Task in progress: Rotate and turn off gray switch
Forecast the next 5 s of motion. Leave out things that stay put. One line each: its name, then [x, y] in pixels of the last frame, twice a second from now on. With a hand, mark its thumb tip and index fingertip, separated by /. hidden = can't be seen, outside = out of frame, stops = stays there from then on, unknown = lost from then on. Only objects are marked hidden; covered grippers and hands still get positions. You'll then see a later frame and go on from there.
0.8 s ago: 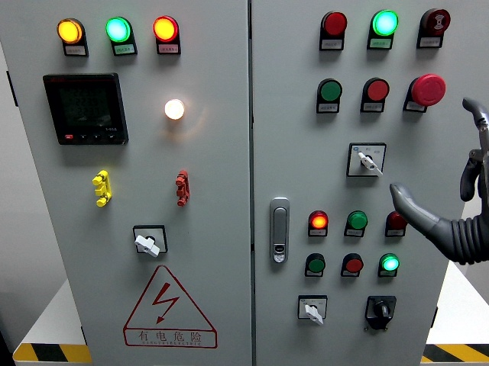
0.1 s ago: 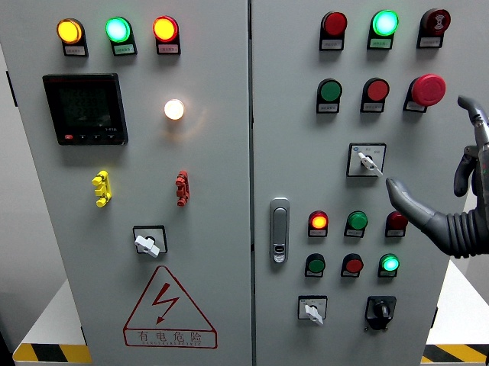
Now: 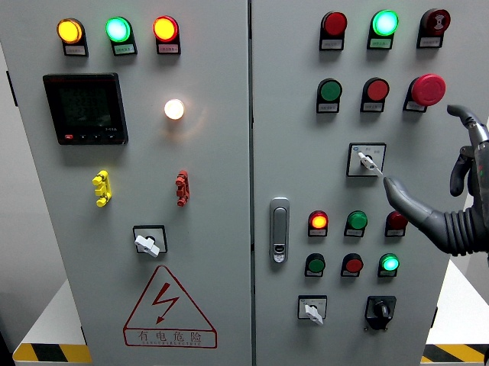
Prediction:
gray robot hand: [387, 180]/[449, 109] [381, 176]/[425, 144] [367, 177]/[407, 158] [355, 177]/[392, 169] [347, 178]/[384, 169] [345, 178]/[382, 170] [342, 179]/[380, 170] [341, 178]/[378, 170] [343, 172]/[378, 169] [348, 168]/[378, 170] [359, 162]/[378, 171]

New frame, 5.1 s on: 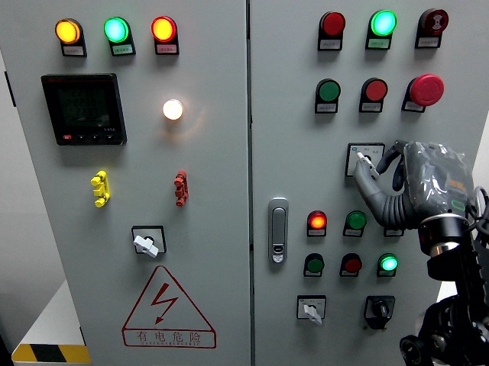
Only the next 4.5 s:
gray robot hand: [361, 161]/[378, 171] [360, 159]/[377, 169] [361, 158]/[375, 172] [363, 158]/[375, 172] [364, 158]/[375, 172] [366, 158]/[376, 176] [369, 157]/[378, 173] [379, 159]/[383, 165] [388, 165]/[395, 150] [380, 185]/[414, 129]

